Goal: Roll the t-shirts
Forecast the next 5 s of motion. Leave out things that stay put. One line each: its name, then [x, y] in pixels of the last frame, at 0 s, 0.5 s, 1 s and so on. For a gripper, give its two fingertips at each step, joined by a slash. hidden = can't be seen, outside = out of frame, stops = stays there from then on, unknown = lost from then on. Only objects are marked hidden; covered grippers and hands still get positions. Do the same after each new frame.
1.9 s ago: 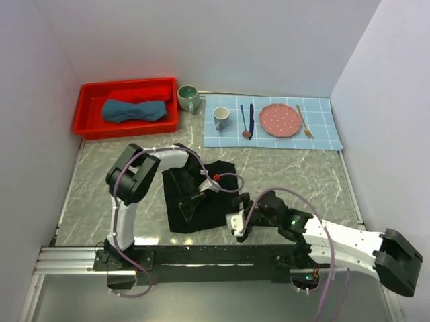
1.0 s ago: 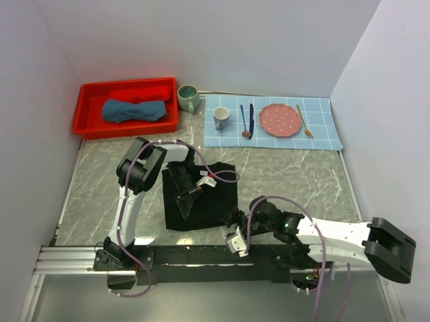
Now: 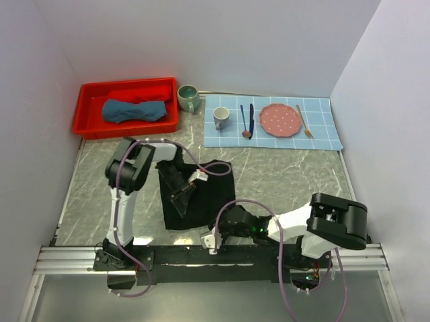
robot's left gripper: [184, 216]/[185, 216] [173, 191]/[177, 210] [184, 201]/[185, 223] [187, 212]/[184, 226] [185, 217]/[185, 217] [181, 209]/[181, 209] [181, 208]/[181, 208] [183, 205]/[183, 205] stops
robot's right gripper: [210, 219]/[208, 214] [212, 216]/[210, 210] [213, 219]/[211, 213] [212, 220]/[211, 214] [211, 215]/[211, 210] [208, 206]/[207, 203] [207, 205]/[208, 204] [213, 199]/[216, 198] [238, 195]/[247, 178] [223, 220]/[220, 198] [217, 218]/[211, 201]

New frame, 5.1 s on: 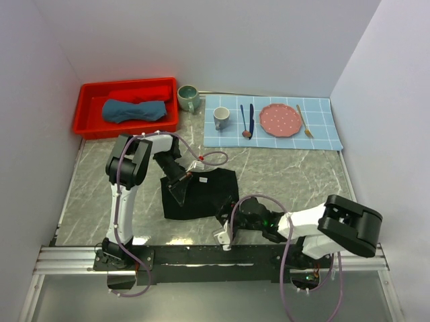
robot's left gripper: [184, 205]/[184, 205] [184, 205]/[184, 205] [180, 198]/[181, 201] [182, 198]/[184, 220] [189, 198]/[190, 218] [187, 204]/[187, 205] [186, 200]/[186, 201] [189, 196]/[189, 197] [191, 198]/[191, 198] [191, 205]/[191, 205] [191, 207]/[191, 207]
robot's right gripper: [217, 219]/[211, 202] [210, 207]/[207, 199] [207, 200]/[205, 194] [212, 199]/[210, 193] [213, 202]/[211, 196] [214, 202]/[212, 197] [212, 201]/[212, 196] [213, 196]/[214, 194] [239, 181]/[248, 169] [234, 222]/[229, 199] [219, 214]/[213, 196]

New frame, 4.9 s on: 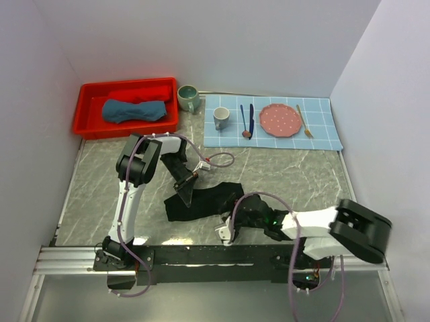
black t-shirt: [204, 202] [202, 199] [200, 199] [202, 195] [203, 196] [203, 192] [199, 185] [196, 183] [196, 183] [195, 181] [195, 178]
robot's left gripper: [191, 207]/[191, 207] [190, 207]/[190, 207] [188, 203]/[189, 203] [181, 180]/[184, 198] [190, 191]/[192, 209] [191, 193]/[191, 193] [184, 183]/[184, 183] [171, 167]/[177, 182] [184, 182]/[186, 204] [187, 174]/[188, 194] [196, 170]/[196, 185]
robot's right gripper: [222, 217]/[216, 199] [213, 202]/[209, 189] [212, 200]/[210, 193] [214, 198]/[211, 192] [214, 199]/[212, 194] [213, 197]/[211, 192] [206, 188]/[206, 185] [205, 187]/[205, 185] [202, 186]/[202, 185] stops

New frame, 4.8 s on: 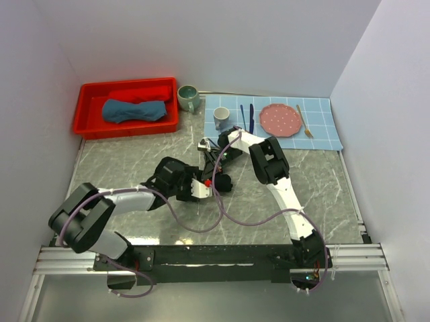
black t-shirt: [195, 179] [195, 177] [194, 178] [190, 172] [167, 130] [134, 98] [139, 111] [142, 115] [143, 116] [143, 122] [142, 123]
robot's left gripper: [192, 170]/[193, 189] [197, 176]/[197, 182] [197, 171]/[197, 177] [192, 169]/[193, 175] [164, 121]/[166, 127] [127, 95]/[131, 100] [136, 112]/[139, 116] [144, 117]/[146, 122] [144, 118]/[146, 125] [135, 108]/[143, 126] [125, 100]/[143, 112]
robot's right gripper: [201, 184]/[201, 186] [201, 181]/[202, 184] [236, 169]/[240, 175] [242, 173]/[249, 173] [246, 176]/[253, 174] [247, 164]/[255, 163] [251, 171]/[261, 168] [249, 176]/[259, 171] [248, 175]/[259, 170] [250, 161]/[260, 157] [246, 154]/[256, 150]

